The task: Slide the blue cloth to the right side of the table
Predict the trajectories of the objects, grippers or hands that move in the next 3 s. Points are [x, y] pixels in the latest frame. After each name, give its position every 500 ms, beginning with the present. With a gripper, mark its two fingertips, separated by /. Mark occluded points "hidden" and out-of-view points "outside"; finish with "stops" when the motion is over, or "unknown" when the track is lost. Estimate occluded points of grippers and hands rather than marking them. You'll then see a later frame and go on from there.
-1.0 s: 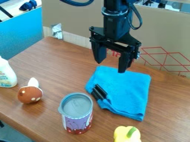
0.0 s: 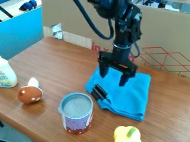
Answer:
blue cloth: [120, 91] [120, 91] [130, 88] [155, 97] [168, 103] [166, 111] [163, 119]
black robot gripper: [103, 77]/[121, 86] [101, 84]/[119, 92] [110, 83]/[128, 90] [134, 90]/[154, 100] [145, 95]/[165, 104] [144, 97]/[167, 108] [138, 95]/[161, 106]

